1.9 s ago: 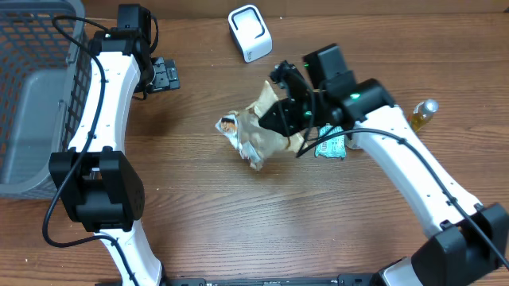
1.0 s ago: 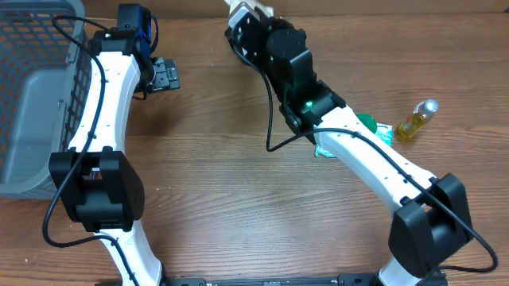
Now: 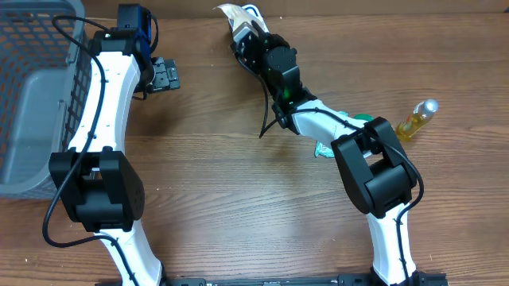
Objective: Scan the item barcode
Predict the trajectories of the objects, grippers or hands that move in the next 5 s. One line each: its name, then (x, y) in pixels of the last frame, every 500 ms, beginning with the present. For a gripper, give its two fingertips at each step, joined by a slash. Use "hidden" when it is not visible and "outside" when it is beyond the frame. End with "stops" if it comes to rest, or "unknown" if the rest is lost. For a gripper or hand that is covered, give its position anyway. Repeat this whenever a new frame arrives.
beige and clear snack pouch: (245, 21) (245, 17) (247, 14) (246, 17) (245, 19) (245, 19) (249, 11) (255, 58) (261, 111) (266, 130) (274, 131)
robot's right gripper: (251, 29)/(254, 26) (252, 29)/(256, 26) (255, 22)/(259, 20) (252, 31)/(256, 29) (251, 33)/(255, 31) (251, 33)/(255, 31) (253, 28)/(257, 26) (261, 51)/(265, 50) (265, 110)/(268, 110) (270, 122)/(274, 122) (271, 120)/(301, 116)

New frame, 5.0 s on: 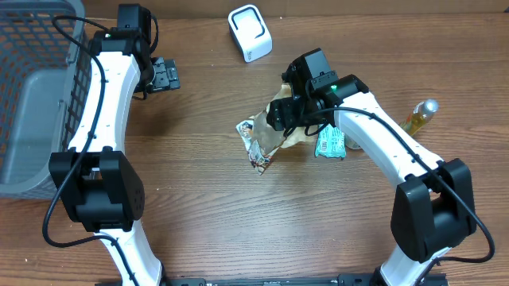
beige and clear snack pouch: (274, 131) (271, 135) (267, 140) stops
robot's left gripper: (130, 93)/(169, 85) (130, 93)/(169, 85) (130, 93)/(169, 85) (130, 93)/(169, 85) (130, 93)/(169, 85) (129, 91)/(167, 82) (140, 116)/(177, 107) (161, 132)/(193, 122) (162, 136)/(194, 126) (163, 149)/(195, 140) (162, 165)/(194, 156)
robot's right gripper: (271, 120)/(301, 116) (284, 106)/(321, 104) (282, 90)/(319, 89) stops

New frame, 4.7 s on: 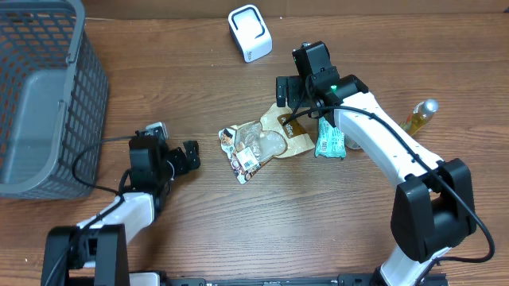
robot's left gripper: (163, 156)/(194, 146) (160, 169)/(192, 161) (156, 184)/(189, 175) (148, 188)/(182, 179) (136, 171)/(175, 167) (132, 168)/(175, 166) stops

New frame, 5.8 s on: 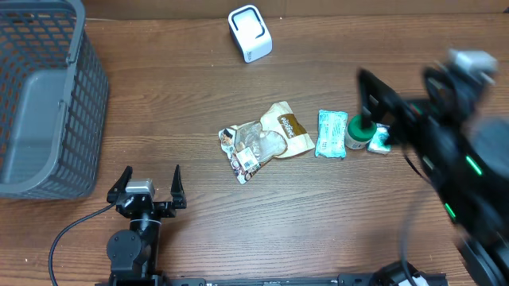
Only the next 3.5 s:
robot's right gripper: (359, 72)/(414, 70) (426, 184)/(483, 180) (400, 188)/(448, 188) (387, 164)/(431, 162) (388, 155)/(431, 147) (367, 154)/(406, 150) (357, 160)/(394, 158) (356, 160)/(394, 158)

